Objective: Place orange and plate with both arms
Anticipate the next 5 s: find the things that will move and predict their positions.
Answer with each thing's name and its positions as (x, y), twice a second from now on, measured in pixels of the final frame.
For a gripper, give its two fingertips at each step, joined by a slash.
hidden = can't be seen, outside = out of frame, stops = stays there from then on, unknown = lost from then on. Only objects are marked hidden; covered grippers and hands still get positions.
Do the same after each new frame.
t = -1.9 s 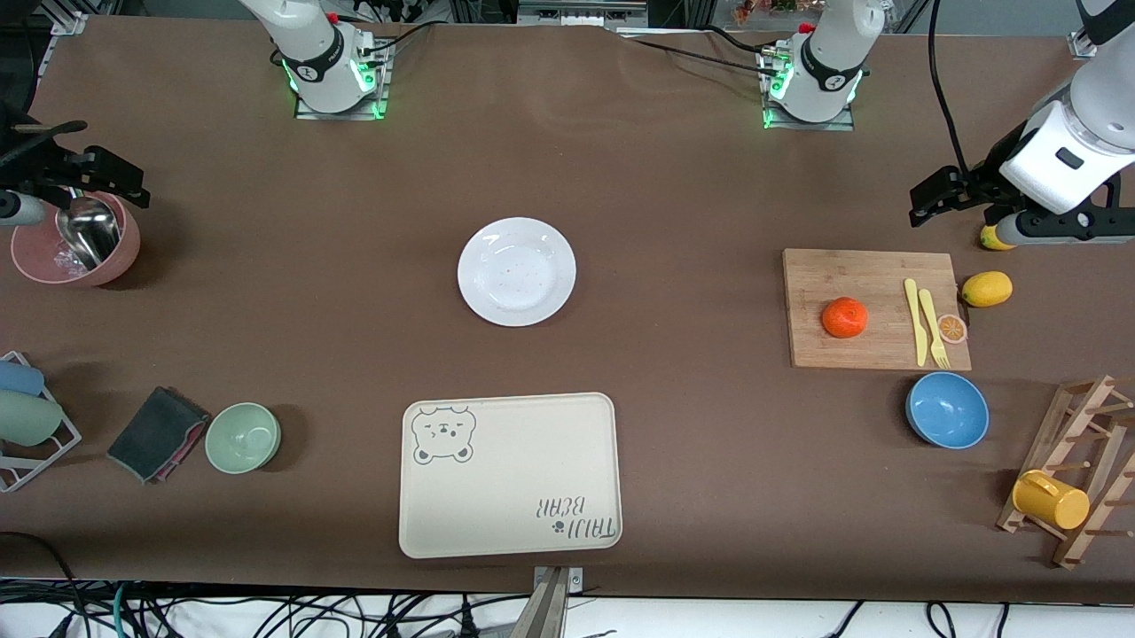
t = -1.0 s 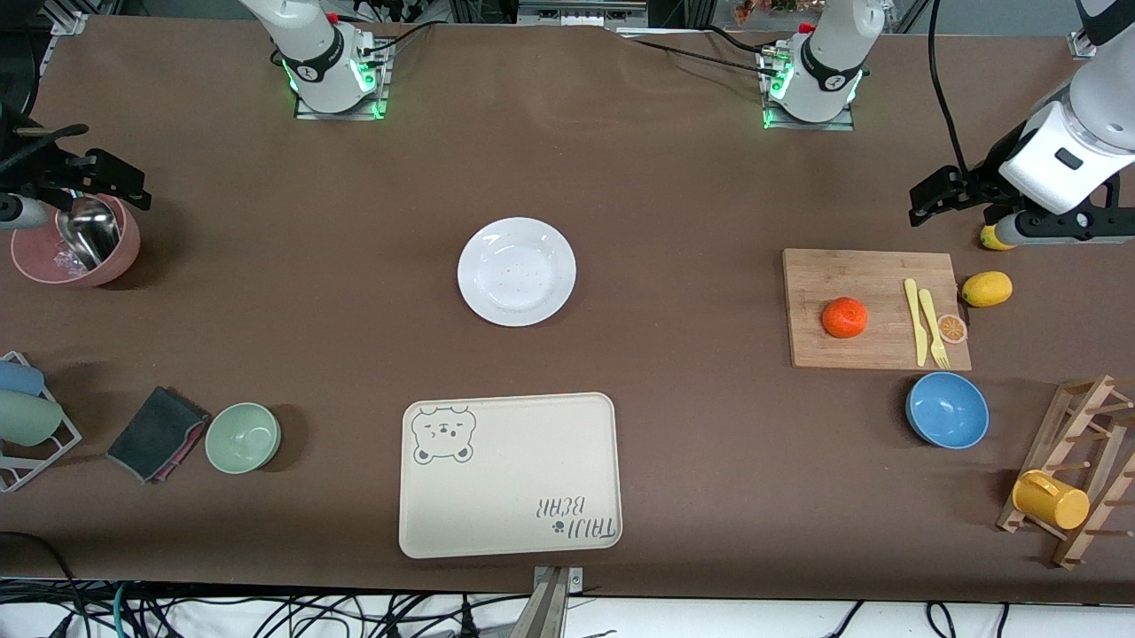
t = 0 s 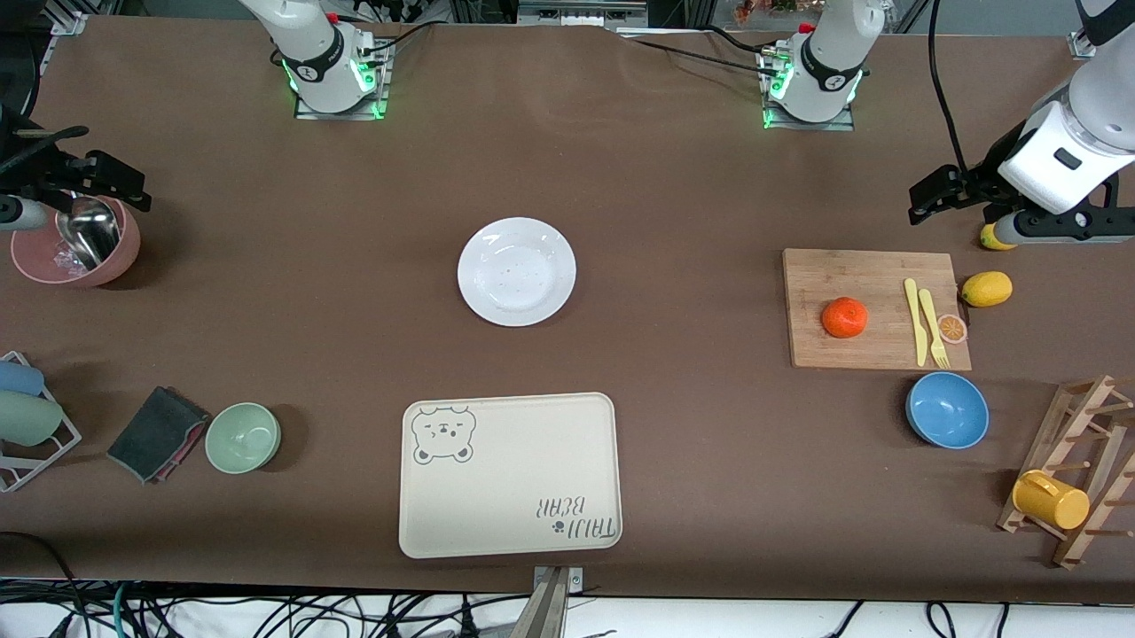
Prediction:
orange: (844, 317) (844, 317) (844, 317) (844, 317) (844, 317) (844, 317) (844, 317) (844, 317) (831, 315) (791, 310) hidden
robot's left gripper: (913, 218)/(982, 216) (906, 218)/(974, 218) (906, 219)/(972, 219) (894, 227)/(959, 227) (871, 285)/(931, 285) (840, 325)/(892, 325) (825, 324)/(873, 324) (821, 320)/(868, 322) (825, 323)/(863, 325) (770, 318)/(811, 320) (648, 285)/(687, 275)

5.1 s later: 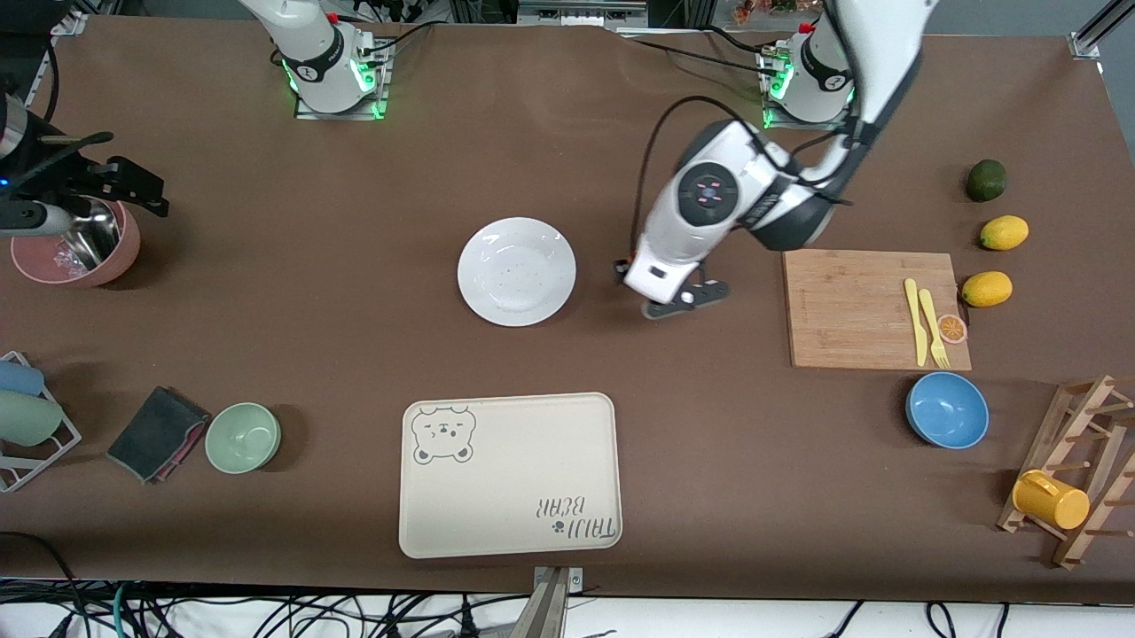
orange: hidden hidden hidden (518, 278) (518, 276) (518, 276) (518, 276) (518, 276) (520, 277) (525, 305) (533, 307)
white plate: (516, 271) (516, 271) (516, 271) (516, 271) (516, 271) (516, 271) (516, 271) (516, 271) (520, 271) (530, 275) (528, 292)
robot's left gripper: (624, 279)/(663, 268) (521, 275)/(557, 262) (502, 278)/(534, 265) (522, 291)/(563, 271) (636, 306)/(686, 289) (732, 324)/(789, 312) (822, 301)/(887, 301) (861, 256)/(929, 260) (869, 248)/(937, 252) (912, 243)/(979, 251) (909, 225)/(977, 233)
robot's right gripper: (92, 211)/(163, 210) (100, 214)/(170, 212) (173, 230)/(231, 225) (294, 272)/(334, 270) (371, 259)/(405, 259) (411, 260)/(441, 260) (433, 268)/(459, 270) (448, 273)/(474, 275) (465, 278)/(483, 278) (476, 282)/(478, 281) (476, 292)/(478, 292)

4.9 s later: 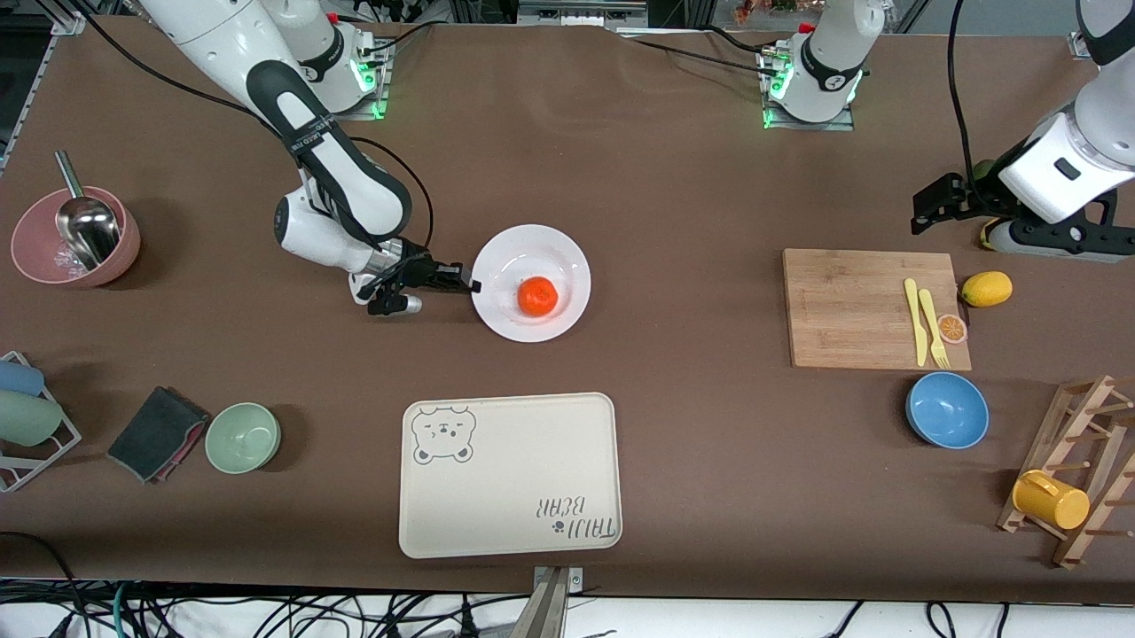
orange: (537, 296) (521, 337) (500, 396) (473, 458) (468, 486) stops
white plate: (530, 284) (521, 317) (502, 372) (478, 435) (475, 463) (480, 472) stops
robot's right gripper: (476, 288)/(479, 287) (469, 313)/(470, 313) (444, 364)/(445, 364) (416, 422)/(417, 422) (415, 451)/(416, 452) (428, 454)/(429, 454) (420, 454)/(429, 457) (391, 461)/(417, 460) (373, 419)/(409, 405) (292, 355)/(331, 339) (236, 307)/(288, 300)

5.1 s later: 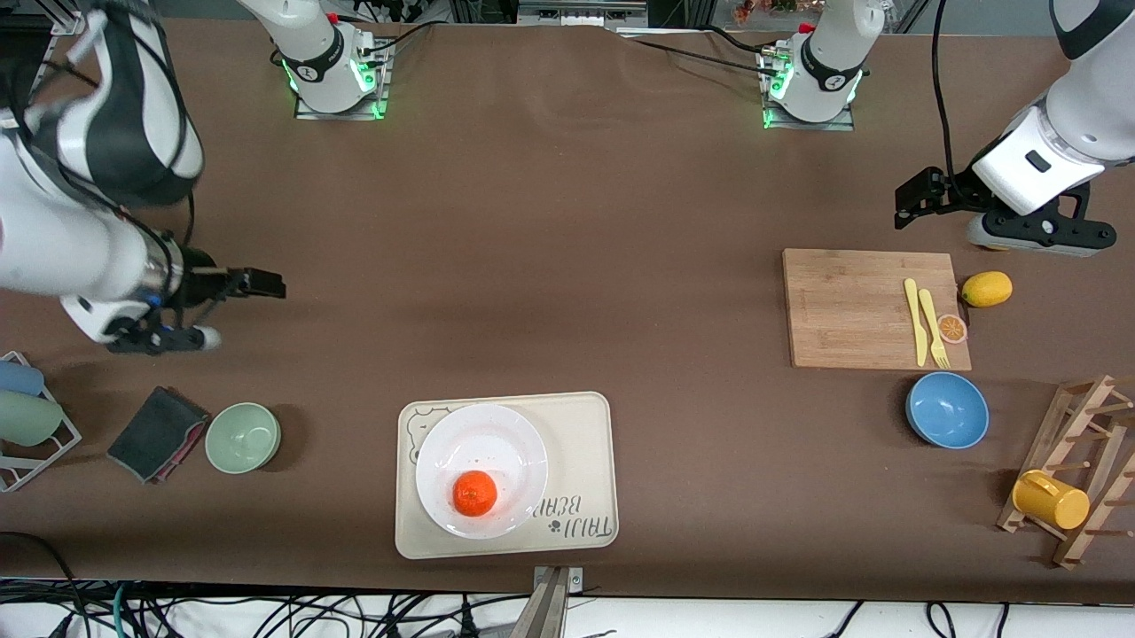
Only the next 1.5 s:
robot's right gripper: (225, 294)/(279, 291) (119, 181)/(184, 187) (117, 182)/(183, 182) (108, 190)/(174, 193)

